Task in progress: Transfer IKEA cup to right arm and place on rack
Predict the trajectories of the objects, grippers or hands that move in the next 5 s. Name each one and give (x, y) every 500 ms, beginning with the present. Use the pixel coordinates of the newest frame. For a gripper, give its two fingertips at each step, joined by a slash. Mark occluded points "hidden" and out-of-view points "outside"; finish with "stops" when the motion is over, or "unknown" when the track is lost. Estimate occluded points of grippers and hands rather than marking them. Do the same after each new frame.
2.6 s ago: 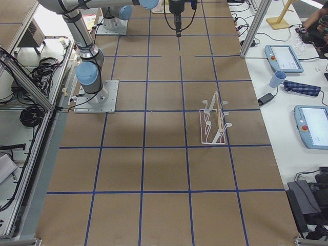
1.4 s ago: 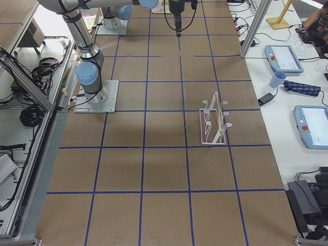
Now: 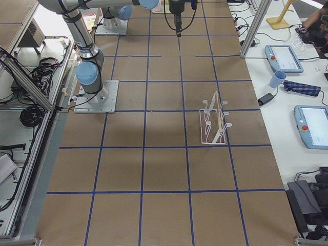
robot's left gripper: outside outside outside outside (180, 3)/(180, 2) (184, 9)/(184, 9) (179, 17)/(179, 17) (176, 16)/(176, 15) (173, 17)/(173, 17) (171, 19)/(171, 18) (170, 19)/(170, 18)
robot's right gripper: (178, 27)/(179, 37) (178, 27)/(179, 37) (178, 27)/(179, 37) (178, 26)/(178, 37) (175, 23)/(172, 36) (177, 17)/(170, 32) (183, 12)/(173, 28) (183, 13)/(171, 27) (183, 16)/(168, 27) (183, 16)/(168, 24) (181, 12)/(166, 21)

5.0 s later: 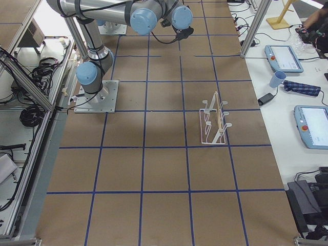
white IKEA cup: hidden hidden hidden hidden hidden hidden (180, 25) (180, 37) (184, 47) (190, 56) (197, 70)
robot's left gripper: (170, 19)/(170, 18) (170, 19)/(170, 19) (170, 19)/(170, 18) (170, 19)/(170, 15) (169, 23)/(169, 7) (172, 20)/(172, 2) (175, 15)/outside (172, 13)/(174, 2) (171, 8)/(173, 3) outside outside
robot's right gripper: (181, 12)/(166, 21) (180, 10)/(166, 19) (180, 11)/(167, 19) (179, 11)/(169, 18) (180, 11)/(170, 18) (188, 13)/(178, 20) (193, 26)/(184, 34) (187, 34)/(181, 42) (187, 42)/(183, 49) (196, 51)/(194, 58) (202, 63)/(203, 71)

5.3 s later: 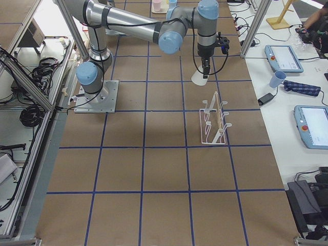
white IKEA cup: (200, 76) (203, 84) (205, 93) (205, 98) (205, 103) (204, 107) stops
robot's right gripper: (204, 70)/(205, 78) (208, 81)/(209, 90) (209, 87)/(210, 96) (210, 92)/(211, 101) (210, 94)/(211, 104) (208, 90)/(210, 103) (197, 75)/(197, 89) (177, 59)/(177, 73) (175, 47)/(174, 59) (174, 29)/(172, 39) (177, 23)/(176, 33)

